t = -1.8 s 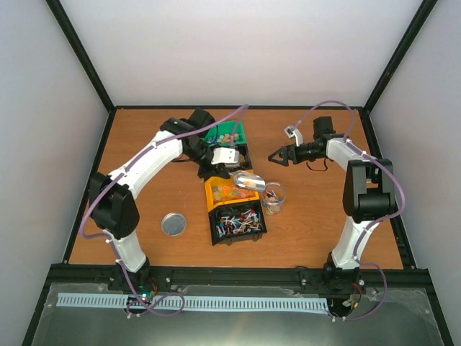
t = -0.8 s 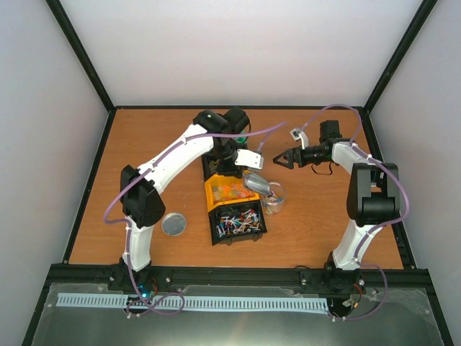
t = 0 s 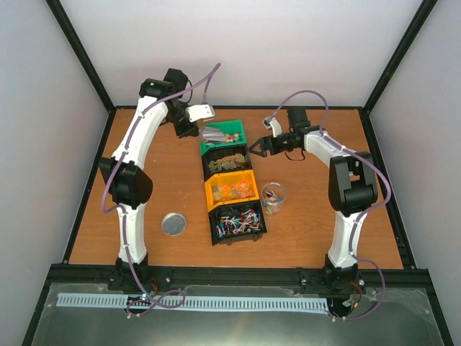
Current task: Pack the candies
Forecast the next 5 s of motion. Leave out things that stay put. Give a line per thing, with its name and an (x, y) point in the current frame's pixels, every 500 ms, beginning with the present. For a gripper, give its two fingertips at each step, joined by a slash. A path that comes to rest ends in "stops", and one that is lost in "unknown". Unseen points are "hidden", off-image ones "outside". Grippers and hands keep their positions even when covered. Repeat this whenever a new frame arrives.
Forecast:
metal scoop: (210, 133) (195, 136) (194, 137) (194, 139) (194, 140) (192, 145) (188, 152) (187, 156) (195, 154) (201, 151) (202, 149)
green candy bin: (223, 136) (223, 136) (218, 137) (213, 139) (211, 140) (209, 150) (207, 154) (206, 154) (206, 154) (205, 152) (206, 146)
black bin of gummies: (227, 161) (227, 161) (223, 163) (219, 164) (218, 166) (221, 175) (221, 179) (220, 180) (220, 180) (220, 177) (218, 171)
yellow candy bin: (231, 190) (231, 190) (229, 190) (226, 191) (227, 193) (235, 203) (238, 206) (238, 206) (238, 206) (237, 204) (233, 197)
black bin of lollipops: (238, 223) (238, 223) (237, 223) (235, 224) (238, 226) (252, 233) (256, 236) (257, 236) (257, 235) (255, 233) (250, 227)
robot's left gripper: (197, 133)/(197, 135) (182, 134)/(182, 136) (182, 134)/(182, 135) (183, 137)/(184, 138) (183, 138)/(183, 140) (181, 142)/(182, 143) (175, 154)/(175, 156) (180, 157)/(180, 159) (185, 158)/(186, 160) (196, 153)/(197, 154) (194, 152)/(195, 153)
robot's right gripper: (249, 151)/(261, 147) (235, 157)/(246, 151) (231, 168)/(239, 161) (233, 150)/(240, 145) (234, 157)/(238, 156) (238, 167)/(239, 166) (238, 167)/(239, 167) (236, 168)/(238, 167) (236, 168)/(238, 167) (235, 164)/(237, 164) (228, 158)/(238, 158)

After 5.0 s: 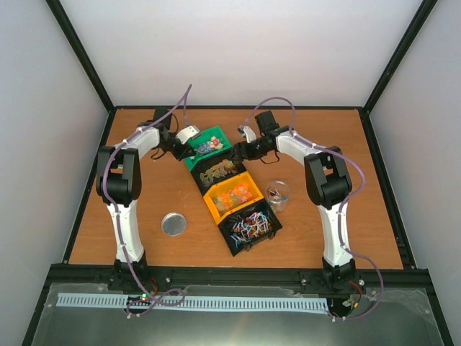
metal scoop: (202, 149) (199, 149) (195, 148) (196, 141) (197, 135) (207, 142) (229, 165) (246, 177) (255, 183) (259, 184) (259, 183)
robot's left gripper: (193, 153)/(194, 154) (188, 154)/(189, 155) (182, 152)/(183, 153) (181, 149)/(182, 150) (182, 143)/(183, 144) (191, 147)/(192, 148) (211, 166)/(211, 168) (231, 177)/(231, 179) (240, 179)/(240, 181) (244, 180)/(244, 182) (246, 179)/(246, 181)
robot's right gripper: (228, 158)/(239, 157) (233, 148)/(246, 147) (236, 147)/(248, 145) (238, 148)/(251, 145) (241, 144)/(254, 140) (249, 142)/(263, 139) (260, 145)/(274, 143) (265, 149)/(279, 148) (270, 150)/(284, 150) (275, 149)/(288, 150) (276, 151)/(290, 152)

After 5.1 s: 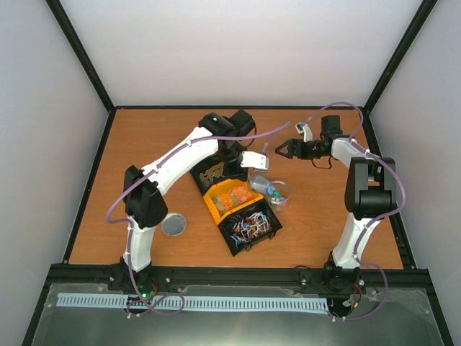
metal scoop: (259, 183) (247, 171) (212, 155) (193, 167) (197, 173) (199, 172) (204, 171) (215, 166) (217, 167) (224, 169) (221, 167)
green candy bin: hidden hidden (206, 146) (206, 146) (206, 146) (206, 146) (207, 145) (213, 140) (214, 140) (209, 143) (205, 146)
robot's left gripper: (246, 179)/(246, 180) (242, 174)/(242, 175) (193, 154)/(194, 155) (183, 168)/(184, 169) (192, 171)/(193, 172) (194, 170)/(195, 172) (199, 170)/(200, 172) (208, 169)/(209, 171) stops
robot's right gripper: (276, 151)/(289, 152) (276, 150)/(289, 152) (259, 154)/(271, 154) (246, 159)/(256, 158) (240, 162)/(248, 160) (238, 163)/(241, 162) (238, 162)/(240, 162) (242, 159)/(243, 159) (242, 158)/(244, 158) (240, 160)/(242, 159) (239, 160)/(241, 160)

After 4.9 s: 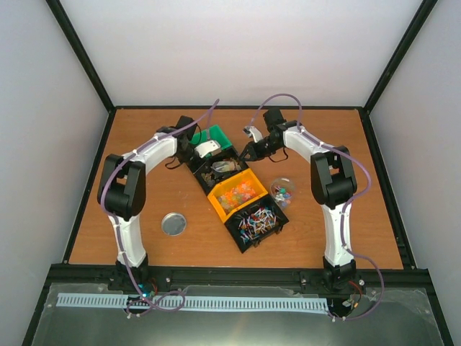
metal scoop: (221, 167) (220, 169) (220, 167) (213, 167) (214, 163) (218, 152) (237, 162) (256, 173) (261, 177) stops
robot's left gripper: (210, 171)/(211, 172) (210, 173)/(211, 174) (207, 171)/(208, 172) (199, 173)/(200, 174) (199, 170)/(200, 171) (202, 158)/(203, 159) (220, 168)/(221, 170) (239, 173)/(239, 175) (248, 177)/(248, 179) stops
robot's right gripper: (239, 161)/(241, 160) (239, 160)/(241, 160) (239, 160)/(241, 160) (237, 166)/(242, 165) (236, 166)/(246, 163) (243, 159)/(251, 154) (262, 151)/(272, 148) (269, 154)/(280, 153) (278, 155)/(290, 155) (282, 153)/(293, 154) (282, 153)/(293, 154)

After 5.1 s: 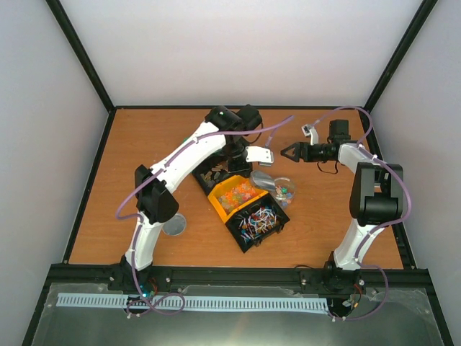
metal scoop: (261, 180) (239, 139) (167, 124) (156, 153) (157, 158) (156, 163) stops
green candy bin: (205, 146) (205, 146) (205, 146) (205, 146) (205, 146) (205, 146) (205, 146) (201, 144) (183, 128) (175, 120) (174, 119)
black bin of gummies: (220, 169) (220, 169) (220, 169) (220, 169) (220, 169) (220, 169) (220, 169) (217, 166) (199, 148) (190, 138) (189, 137)
yellow candy bin: (238, 195) (238, 195) (238, 195) (238, 195) (238, 195) (238, 195) (238, 195) (235, 191) (217, 169) (208, 158) (207, 156)
black bin of lollipops: (257, 223) (257, 223) (257, 223) (257, 223) (257, 223) (257, 223) (257, 223) (254, 218) (236, 193) (229, 180) (228, 178)
robot's left gripper: (247, 175)/(247, 177) (226, 136)/(227, 137) (156, 135)/(158, 135) (148, 159)/(150, 159) (150, 165)/(152, 165) (151, 175)/(156, 175) (142, 154)/(158, 156) (143, 143)/(160, 146) (145, 153)/(161, 159) (147, 164)/(162, 171) (150, 171)/(163, 180)
robot's right gripper: (282, 153)/(293, 154) (282, 148)/(294, 149) (284, 141)/(298, 140) (286, 149)/(299, 144) (290, 184)/(298, 168) (294, 224)/(294, 205) (292, 252)/(284, 227) (284, 255)/(277, 232) (255, 222)/(255, 200) (244, 199)/(245, 177) (306, 168)/(309, 151)

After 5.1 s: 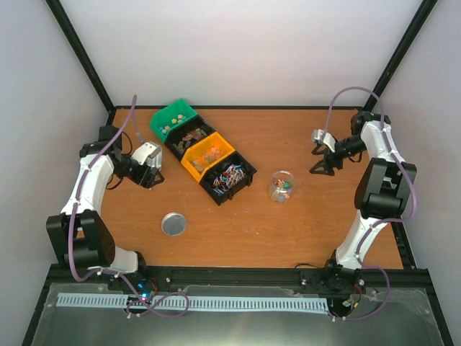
clear jar: (282, 186) (280, 188) (266, 197) (239, 207) (233, 206) stops
round metal lid: (174, 224) (174, 224) (174, 224) (174, 224) (174, 224) (175, 220) (181, 212) (201, 196) (210, 199) stops
robot's left gripper: (150, 171)/(163, 180) (150, 173)/(164, 181) (152, 183)/(162, 193) (156, 202)/(161, 212) (163, 214)/(166, 222) (167, 214)/(169, 218) (177, 202)/(177, 203) (199, 194)/(199, 194) (207, 196)/(207, 196) (211, 199)/(211, 199) (208, 195)/(212, 196)
robot's right gripper: (310, 172)/(312, 155) (298, 187)/(293, 168) (277, 207)/(270, 189) (250, 215)/(245, 198) (254, 212)/(251, 190) (261, 203)/(261, 179) (255, 189)/(255, 165) (228, 193)/(223, 176) (224, 198)/(219, 186) (221, 197)/(218, 190) (223, 196)/(222, 192)

